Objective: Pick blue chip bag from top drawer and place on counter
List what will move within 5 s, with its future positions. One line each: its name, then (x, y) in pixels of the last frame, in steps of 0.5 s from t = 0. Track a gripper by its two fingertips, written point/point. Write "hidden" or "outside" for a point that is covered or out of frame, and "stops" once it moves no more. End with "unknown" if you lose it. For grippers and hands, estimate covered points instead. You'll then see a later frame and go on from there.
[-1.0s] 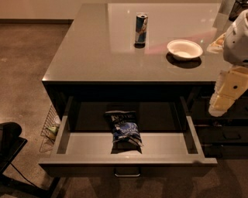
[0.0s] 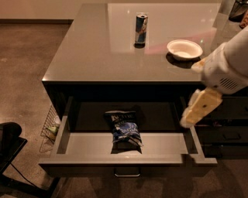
blue chip bag: (124, 128) (124, 128) (124, 128) (124, 128) (124, 128) (123, 129) (122, 130) (121, 130) (121, 130) (124, 127) (132, 120)
robot gripper: (185, 125)/(193, 68) (171, 127)/(183, 73) (157, 130)/(172, 79) (134, 131)/(151, 94) (122, 131)/(137, 103) (118, 133)/(131, 110) (114, 135)/(126, 117) (111, 136)/(121, 124) (112, 135)/(117, 128) (115, 132)/(120, 125) (125, 122)/(129, 116)

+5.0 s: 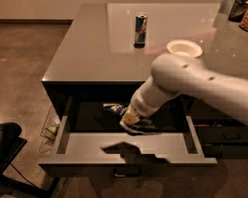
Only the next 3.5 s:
blue chip bag: (132, 120) (146, 101) (142, 76) (127, 50) (108, 26) (105, 23) (104, 23) (104, 25)
robot gripper: (125, 122)/(129, 116) (138, 103)/(142, 95) (135, 77)/(138, 69) (122, 51)/(125, 44) (105, 26)/(109, 19) (102, 23)/(106, 17) (98, 24)/(105, 15) (96, 26)/(105, 14)

